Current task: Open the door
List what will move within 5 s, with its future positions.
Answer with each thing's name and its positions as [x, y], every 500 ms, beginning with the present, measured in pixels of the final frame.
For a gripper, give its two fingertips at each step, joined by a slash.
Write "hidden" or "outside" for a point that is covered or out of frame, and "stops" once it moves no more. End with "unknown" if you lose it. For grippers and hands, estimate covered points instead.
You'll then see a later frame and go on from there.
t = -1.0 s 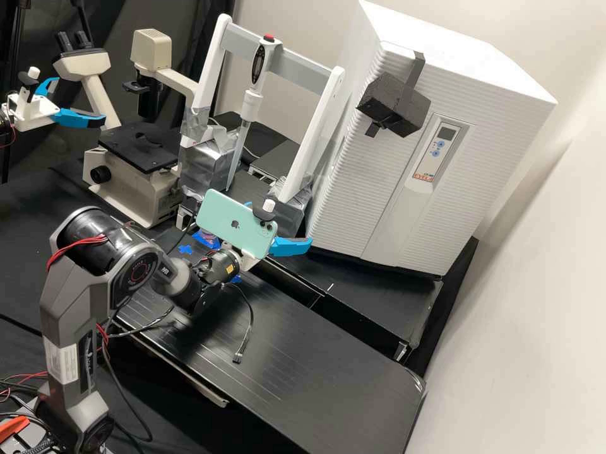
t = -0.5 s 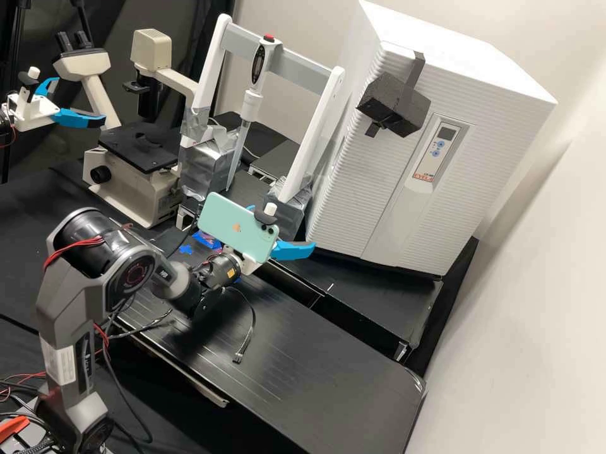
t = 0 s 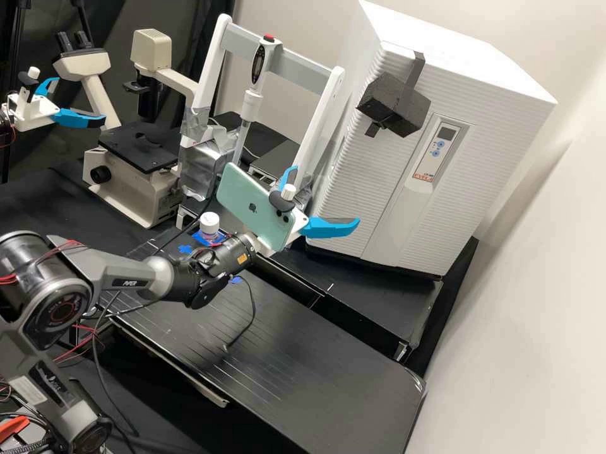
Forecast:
right gripper: [359, 220]/[296, 167] [378, 197]/[318, 143] [388, 193]/[330, 139] [391, 195]/[333, 142] [392, 192]/[340, 144] [384, 184]/[341, 146] [374, 177]/[341, 149] [366, 169]/[341, 149] [362, 164]/[342, 149] [362, 164]/[342, 150] [364, 168]/[344, 156]

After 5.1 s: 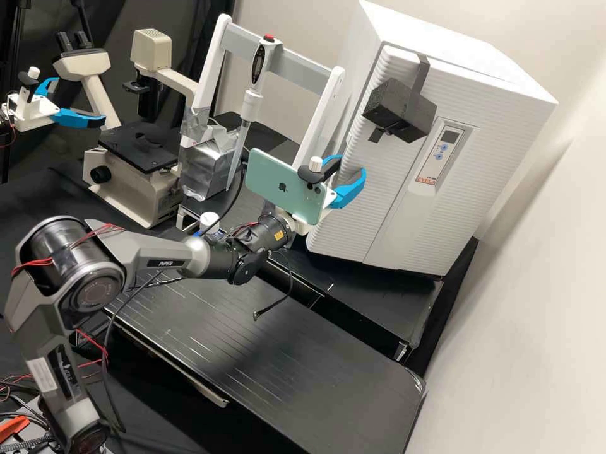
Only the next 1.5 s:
white incubator door: [427, 167] [437, 182] [450, 195] [461, 205]
right gripper: [365, 169]/[345, 157] [380, 204]/[365, 191] [393, 238]/[385, 226] [358, 240]/[345, 223]

